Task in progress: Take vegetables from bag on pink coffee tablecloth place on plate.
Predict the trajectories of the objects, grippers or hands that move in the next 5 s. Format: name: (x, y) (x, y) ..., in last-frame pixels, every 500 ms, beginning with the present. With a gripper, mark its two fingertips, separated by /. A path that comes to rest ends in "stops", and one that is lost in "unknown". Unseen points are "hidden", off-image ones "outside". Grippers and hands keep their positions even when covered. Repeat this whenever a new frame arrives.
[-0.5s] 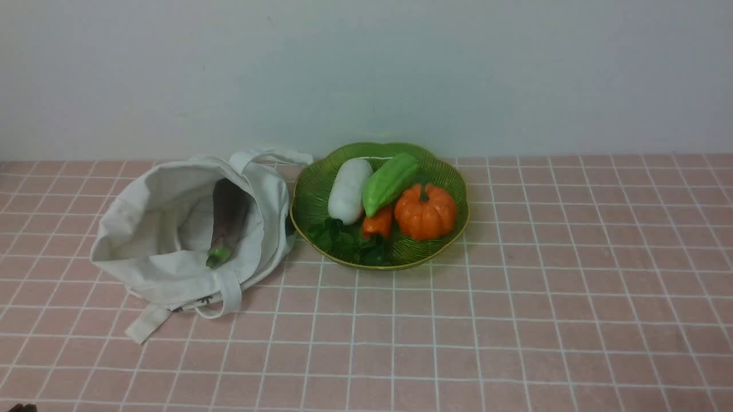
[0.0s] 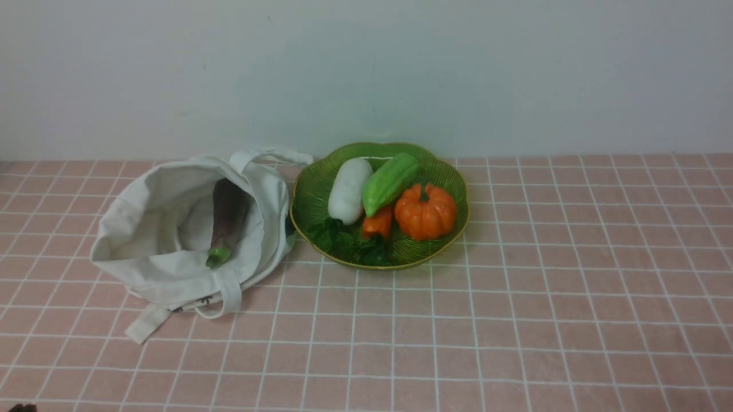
purple eggplant: (227, 220) (227, 220) (227, 220) (227, 220) (227, 220) hidden (227, 220) (183, 230) (240, 237) (330, 165) (347, 199)
robot's left gripper: outside outside outside (107, 401)/(107, 401) (150, 338)/(150, 338) (229, 272)/(231, 272) (217, 226)/(250, 226) (223, 251)/(241, 253) (235, 265)/(259, 265) (330, 194)/(350, 198) (334, 184)/(377, 194)

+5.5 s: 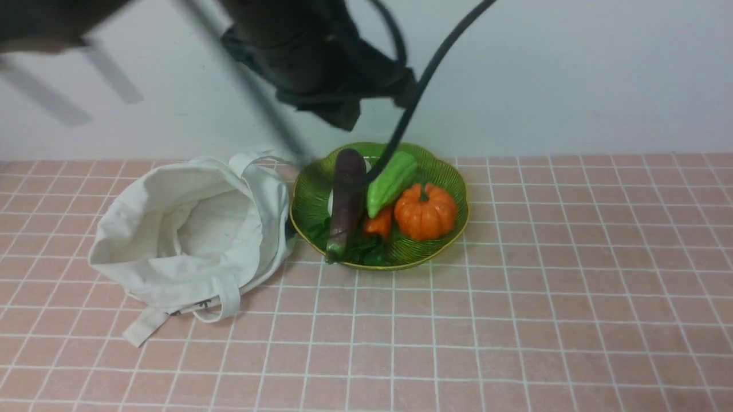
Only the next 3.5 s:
robot's left gripper: (364, 115)/(367, 116) (237, 352)/(237, 352) (175, 381)/(175, 381) (133, 397)/(133, 397) (44, 408)/(44, 408) outside stops

